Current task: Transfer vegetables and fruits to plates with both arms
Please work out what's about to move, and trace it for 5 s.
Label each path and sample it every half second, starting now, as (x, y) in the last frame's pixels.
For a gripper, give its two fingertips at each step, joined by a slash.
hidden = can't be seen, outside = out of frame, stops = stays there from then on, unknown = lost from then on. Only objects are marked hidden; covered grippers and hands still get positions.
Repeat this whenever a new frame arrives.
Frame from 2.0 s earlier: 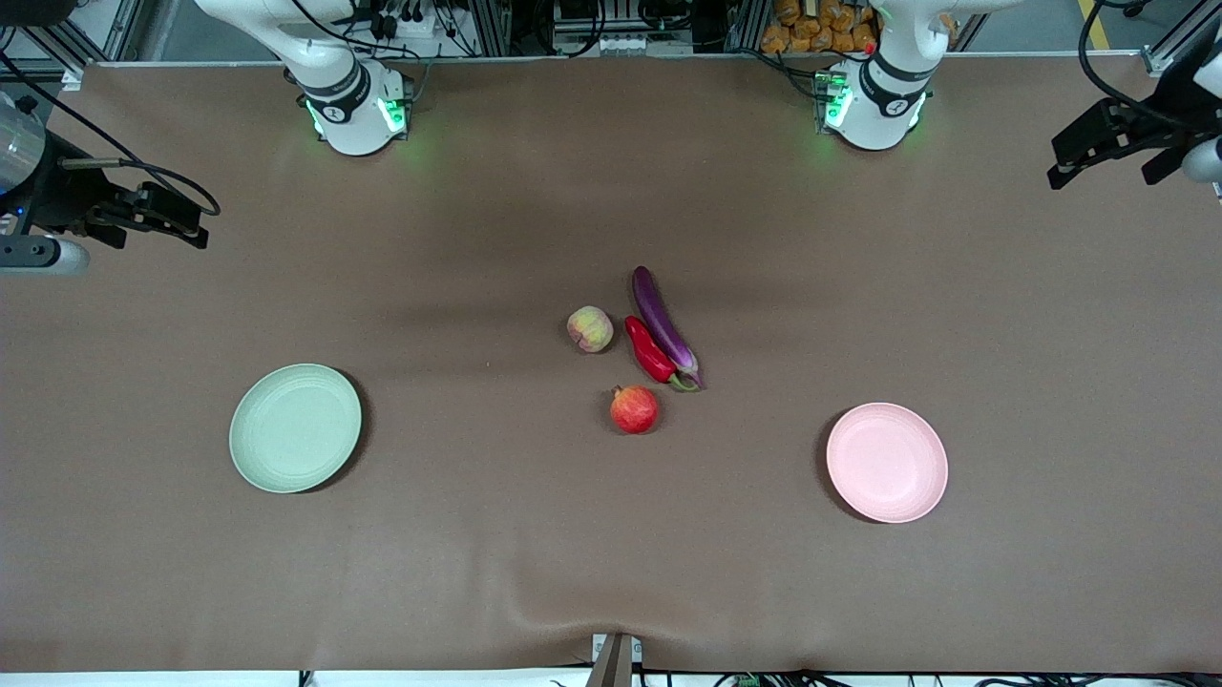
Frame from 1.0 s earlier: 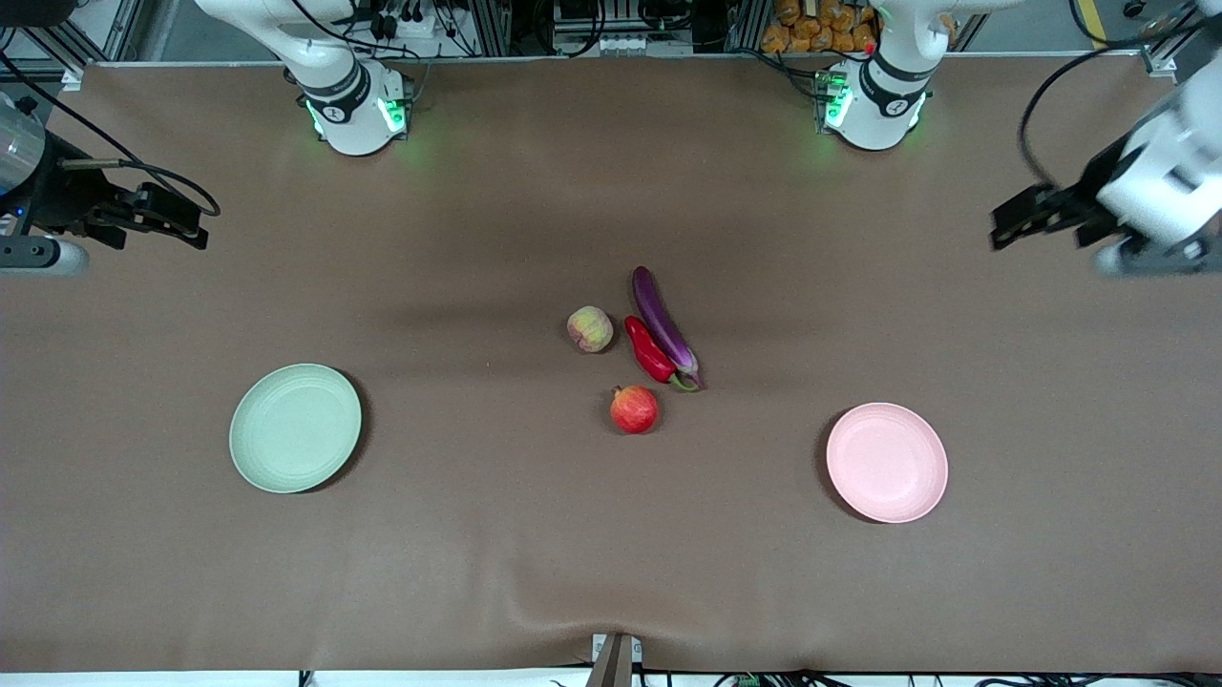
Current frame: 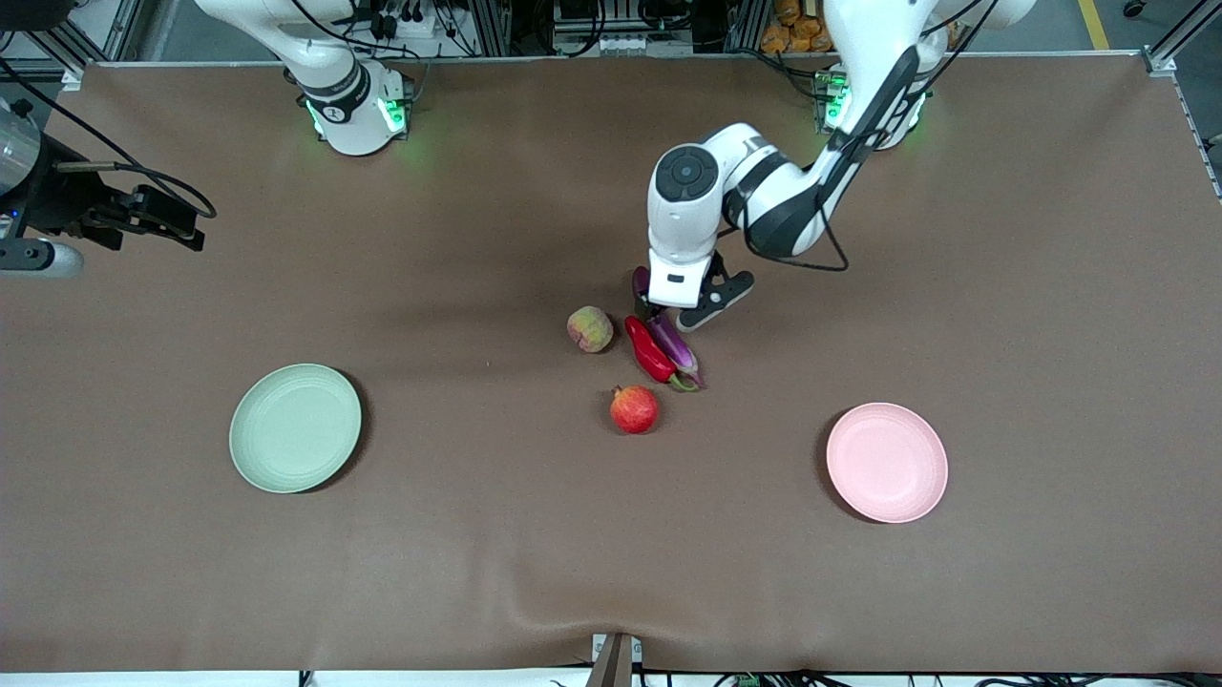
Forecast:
purple eggplant: (664, 326) (664, 326) (667, 329) (687, 345) (735, 363) (850, 413) (875, 435) (876, 449) (876, 463) (884, 460) (888, 458)
robot's left gripper: (656, 319)/(697, 291) (642, 327)/(681, 302) (648, 331)/(671, 315) (670, 348)/(685, 337) (712, 360)/(728, 350) (830, 415)/(847, 405) (891, 453)/(908, 445) (896, 460)/(913, 452) (887, 470)/(931, 449) (870, 467)/(918, 443) (764, 440)/(804, 408)
robot's right gripper: (126, 244)/(201, 244) (127, 244)/(202, 244) (239, 284)/(306, 275) (339, 320)/(396, 309) (463, 341)/(519, 337) (572, 333)/(623, 325) (583, 325)/(631, 312) (565, 329)/(613, 313) (572, 330)/(618, 313) (590, 322)/(634, 306) (597, 317)/(634, 304)

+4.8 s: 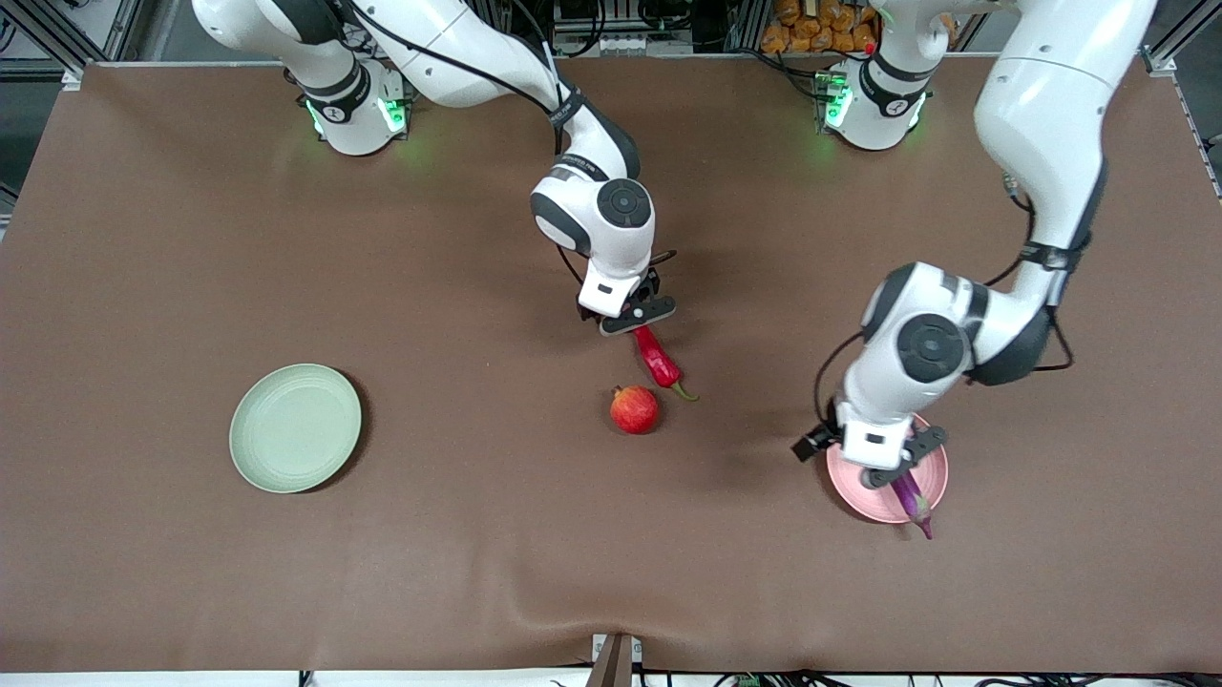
red chili pepper: (657, 357) (655, 356) (653, 355) (653, 356) (673, 364) (733, 385) (792, 406) (835, 426) (877, 446) (915, 464) (915, 464)
yellow-green peach: hidden hidden (382, 402) (328, 420) (290, 436) (282, 451) (275, 464) stops
robot's left gripper: (809, 454)/(853, 423) (705, 425)/(741, 392) (654, 392)/(688, 360) (648, 372)/(680, 346) (648, 367)/(669, 350) (671, 381)/(685, 370) (795, 418)/(811, 406) (945, 443)/(964, 435) (938, 462)/(956, 454) (921, 473)/(961, 455) (938, 478)/(989, 456)
robot's right gripper: (597, 318)/(635, 304) (559, 327)/(599, 318) (343, 402)/(391, 403) (296, 432)/(342, 425) (265, 436)/(318, 423) (325, 438)/(379, 431) (400, 415)/(445, 435) (556, 398)/(607, 402) (607, 392)/(657, 374) (622, 409)/(666, 383) (615, 421)/(657, 394)

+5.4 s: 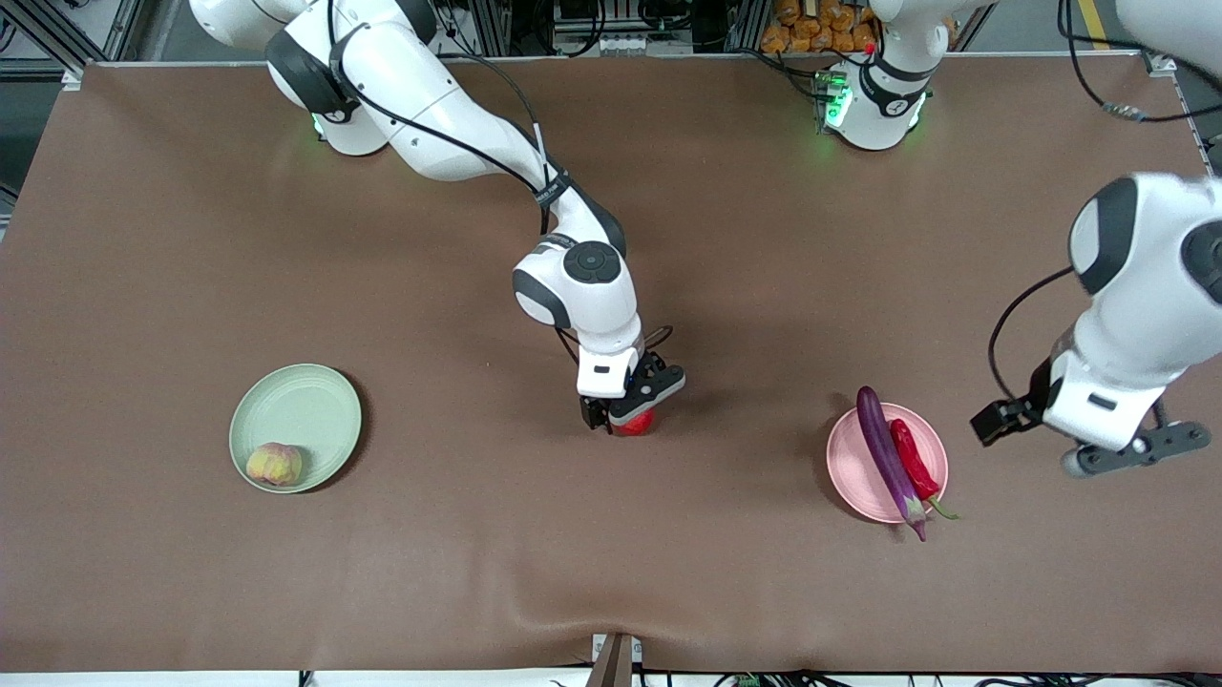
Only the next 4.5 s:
red pomegranate: (632, 410) (611, 424) (584, 438) (402, 450) (335, 434) (325, 424) (334, 414) stops
robot's left gripper: (989, 439)/(1056, 421) (1031, 365)/(1107, 346) (1052, 278)/(1133, 263) (1045, 233)/(1125, 217) (1034, 232)/(1112, 218) (1030, 230)/(1108, 216) (1029, 231)/(1107, 216) (1031, 234)/(1108, 220) (1032, 233)/(1110, 219) (1040, 234)/(1119, 220)
robot's right gripper: (610, 430)/(652, 402) (609, 433)/(645, 410) (564, 458)/(604, 439) (340, 477)/(389, 475) (312, 444)/(357, 442) (287, 438)/(331, 433) (272, 419)/(327, 415) (182, 346)/(249, 342) (102, 222)/(176, 224) (89, 203)/(163, 208)

